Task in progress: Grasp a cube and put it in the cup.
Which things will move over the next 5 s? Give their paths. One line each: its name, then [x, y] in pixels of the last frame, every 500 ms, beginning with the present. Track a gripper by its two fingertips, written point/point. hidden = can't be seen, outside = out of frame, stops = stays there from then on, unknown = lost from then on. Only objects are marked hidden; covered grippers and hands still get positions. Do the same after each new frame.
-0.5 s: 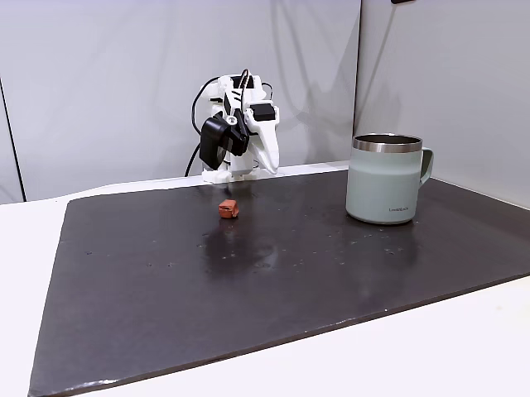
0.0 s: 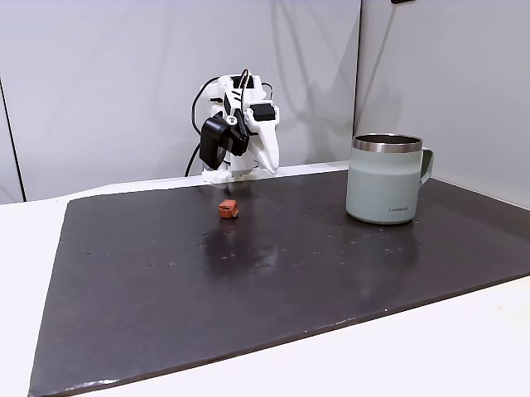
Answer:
gripper: [274, 174]/[274, 174] [272, 160]/[272, 160] [262, 131]/[262, 131] [240, 140]/[240, 140] [230, 160]/[230, 160] [229, 165]/[225, 166] [228, 172]/[217, 181] [225, 194]/[214, 209] [234, 202]/[226, 220] [230, 210]/[222, 231] [232, 214]/[228, 224]

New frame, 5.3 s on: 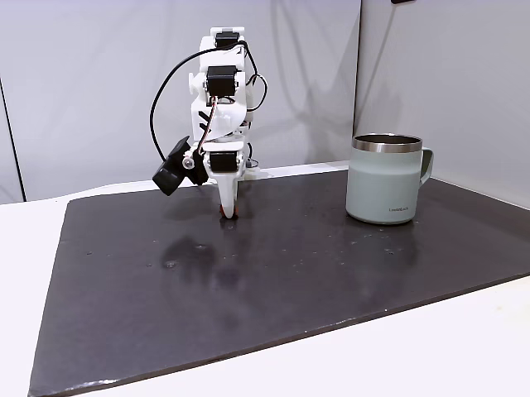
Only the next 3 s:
small red-orange cube: [229, 209] [238, 175] [275, 154] [311, 133] [352, 120] [387, 126] [396, 136]
gripper: [232, 213]/[230, 219] [241, 184]/[240, 187] [248, 137]/[249, 135] [288, 121]/[292, 118] [351, 128]/[358, 125] [386, 134]/[394, 131] [390, 136]/[402, 132]

